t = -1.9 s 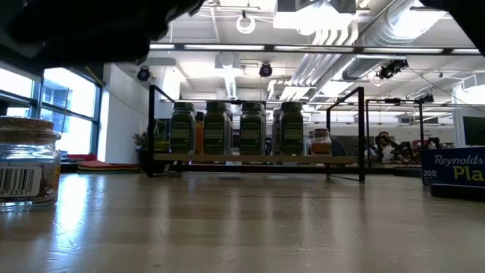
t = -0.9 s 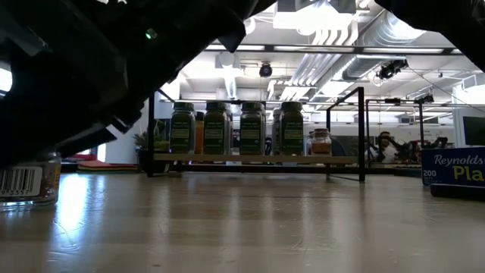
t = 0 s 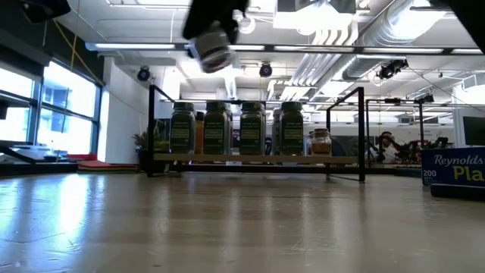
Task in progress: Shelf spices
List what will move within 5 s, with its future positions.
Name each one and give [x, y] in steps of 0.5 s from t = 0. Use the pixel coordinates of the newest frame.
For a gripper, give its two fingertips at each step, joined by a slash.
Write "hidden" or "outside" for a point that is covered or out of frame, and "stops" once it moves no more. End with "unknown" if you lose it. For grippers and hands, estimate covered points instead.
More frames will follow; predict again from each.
small glass spice jar with barcode: [210, 48] [272, 81] [320, 110] [323, 122] [330, 133] [332, 137] [334, 139] [342, 142] stops
black-framed rack with spice bottles: [256, 136] [256, 136] [256, 136] [259, 136] [262, 136] [263, 136] [265, 136] [273, 136] stops
robot's left gripper: [56, 6]/outside [84, 10]/outside [79, 10]/outside [78, 10]/outside [78, 10]/outside [84, 15]/outside [83, 15]/outside [83, 14]/outside [85, 11]/outside [87, 10]/outside [85, 6]/outside
robot's right gripper: [189, 38]/[192, 53] [312, 48]/[317, 56] [304, 117]/[311, 118] [307, 123]/[312, 125] [315, 140]/[321, 140] [316, 140]/[323, 140] [317, 141]/[324, 140] [322, 137]/[329, 135] [336, 125]/[337, 122] [348, 117]/[348, 119] [339, 141]/[339, 141]

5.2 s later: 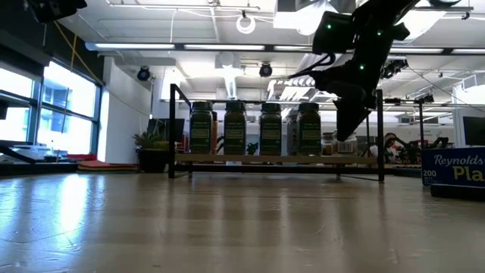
robot's left gripper: [85, 6]/outside [108, 30]/[109, 15] [169, 82]/[169, 81] [174, 109]/[174, 109] [175, 109]/[175, 109] [156, 59]/[156, 59] [149, 40]/[149, 40] [150, 41]/[150, 41] [168, 22]/[168, 22] [171, 16]/[171, 16] [163, 1]/[163, 1]
robot's right gripper: [340, 142]/[340, 142] [332, 90]/[332, 91] outside outside outside outside outside outside outside [412, 28]/[411, 29] [383, 74]/[383, 75]

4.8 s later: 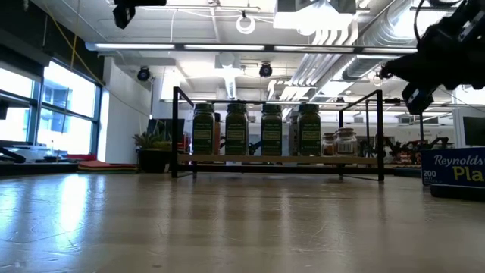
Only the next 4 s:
robot's left gripper: [168, 3]/[168, 3] outside [166, 12]/[166, 11] outside outside [127, 60]/[127, 60] [114, 60]/[114, 60] stops

